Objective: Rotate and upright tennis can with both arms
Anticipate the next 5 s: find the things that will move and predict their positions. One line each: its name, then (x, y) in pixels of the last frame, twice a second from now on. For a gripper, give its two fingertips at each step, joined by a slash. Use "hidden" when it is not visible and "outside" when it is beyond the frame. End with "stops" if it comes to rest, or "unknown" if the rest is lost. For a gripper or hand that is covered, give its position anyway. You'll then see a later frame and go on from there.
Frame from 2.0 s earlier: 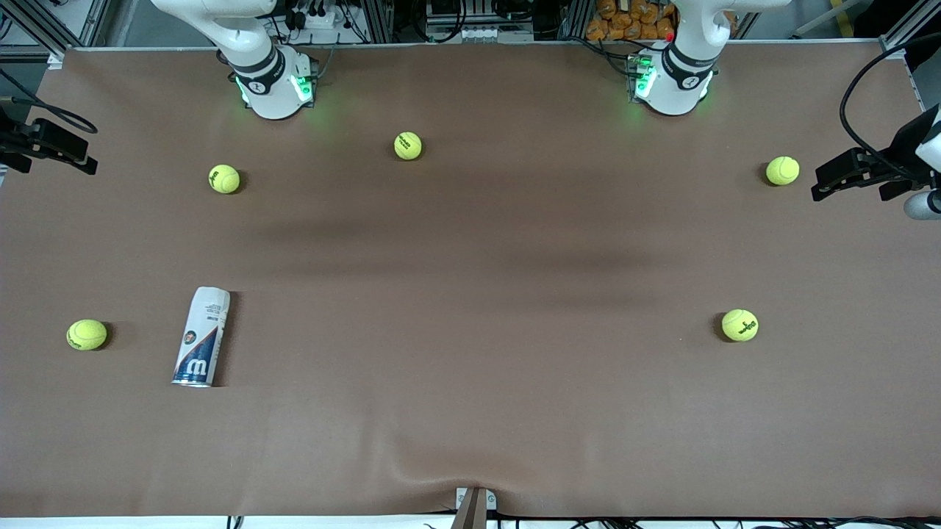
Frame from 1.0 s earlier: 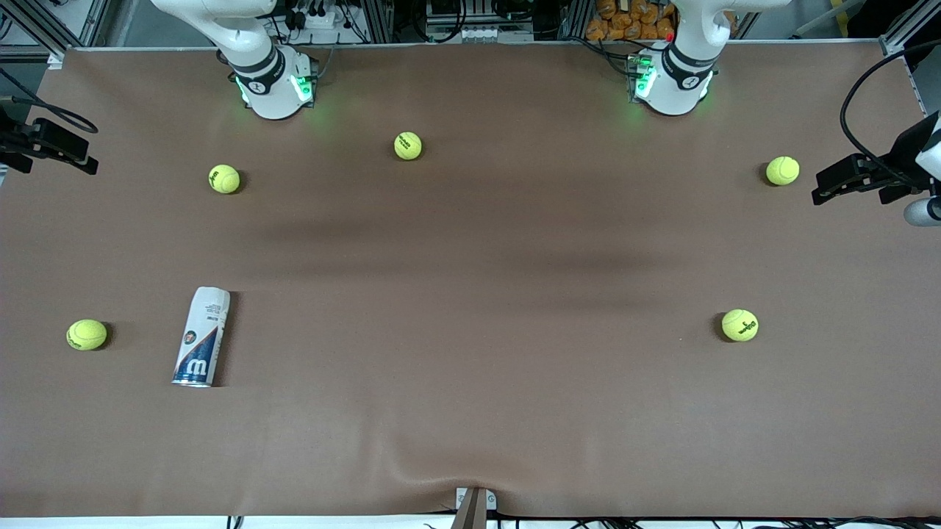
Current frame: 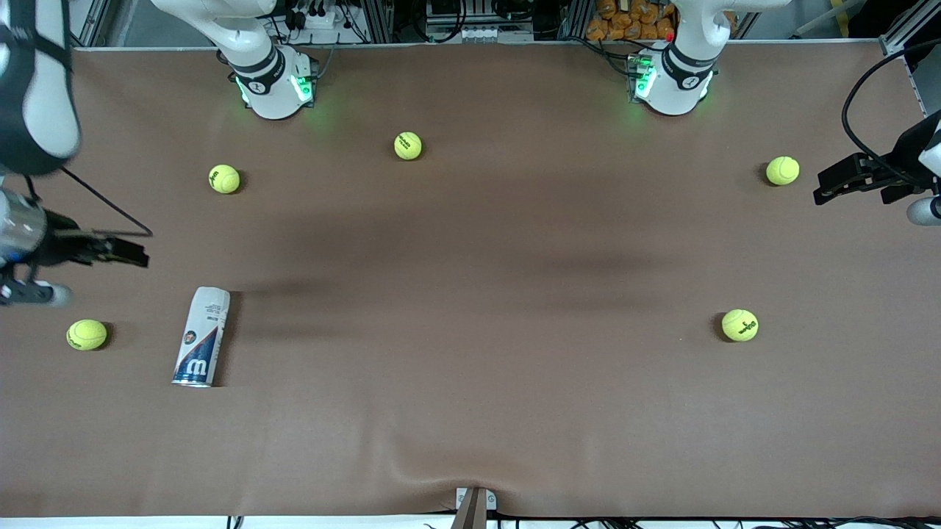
white and blue tennis ball can: (201, 336) (201, 336) (203, 336) (205, 336) (206, 337) (211, 342) (260, 351) (398, 310) (443, 284) (441, 289) (440, 295)
robot's left gripper: (818, 200)/(880, 198) (818, 200)/(880, 198) (818, 201)/(880, 199) (818, 201)/(880, 199) (818, 201)/(880, 199) (818, 201)/(880, 199) (817, 202)/(879, 200) (816, 202)/(878, 200) (813, 204)/(875, 202) (808, 207)/(868, 207) (803, 211)/(863, 211)
robot's right gripper: (93, 260)/(144, 261) (147, 312)/(191, 313) (173, 334)/(213, 333) (185, 334)/(223, 333) (193, 330)/(230, 327) (200, 335)/(225, 332) (241, 361)/(267, 344) (384, 327)/(391, 299) (438, 300)/(435, 274) (430, 310)/(428, 283) (437, 314)/(437, 278)

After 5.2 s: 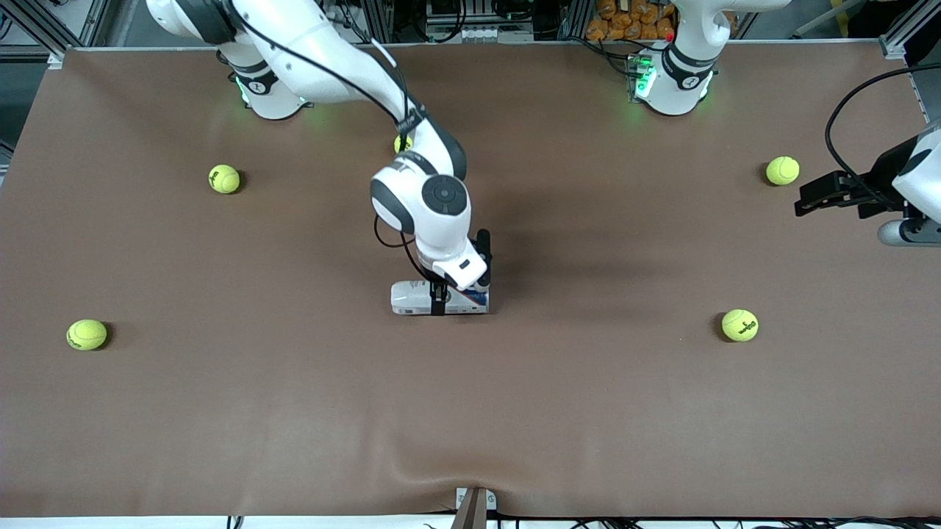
robot's left gripper: (797, 211)/(856, 213) (770, 227)/(814, 234) (722, 241)/(757, 251) (655, 277)/(684, 289) (594, 289)/(615, 301) (554, 299)/(564, 311) (521, 294)/(530, 304) (493, 292)/(503, 299) (483, 292)/(493, 297) (477, 293)/(484, 297) (472, 292)/(474, 293)
robot's right gripper: (437, 310)/(439, 273) (392, 302)/(410, 261) (191, 344)/(240, 310) (98, 257)/(160, 240) (53, 205)/(117, 202) (24, 185)/(89, 187) (23, 181)/(81, 184) stops

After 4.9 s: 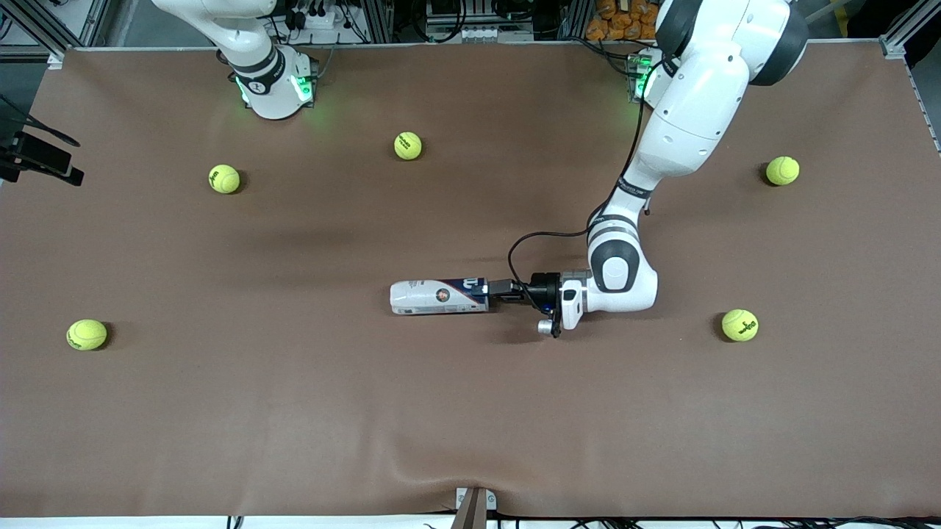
white and blue tennis ball can: (438, 297) (434, 303) (435, 301) (447, 291) (463, 284) (466, 275) (477, 264) (480, 258) stops
robot's left gripper: (472, 291)/(474, 293) (470, 299)/(471, 299) (464, 298)/(464, 298) (469, 291)/(471, 291) (466, 280)/(468, 280) (462, 263)/(464, 263) (468, 249)/(470, 248) (465, 243)/(467, 243) (464, 243)/(468, 242) (451, 247)/(481, 238) (449, 248)/(494, 233)

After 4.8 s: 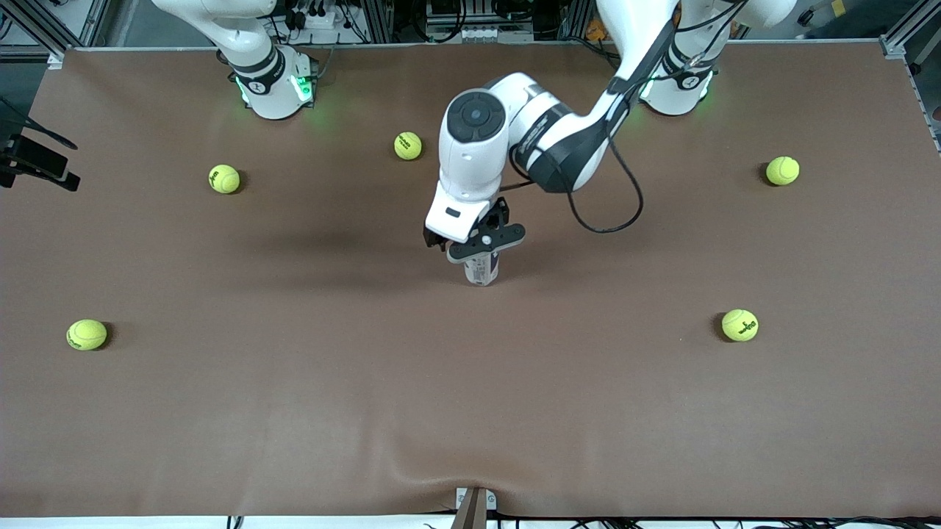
robot's left gripper: (444, 246)/(484, 234) (486, 265)/(533, 249) (579, 295)/(629, 279) (677, 324)/(727, 309) (748, 307)/(801, 294) (786, 216)/(846, 203) (783, 173)/(844, 161) (811, 186)/(874, 178) (839, 190)/(903, 184) stops

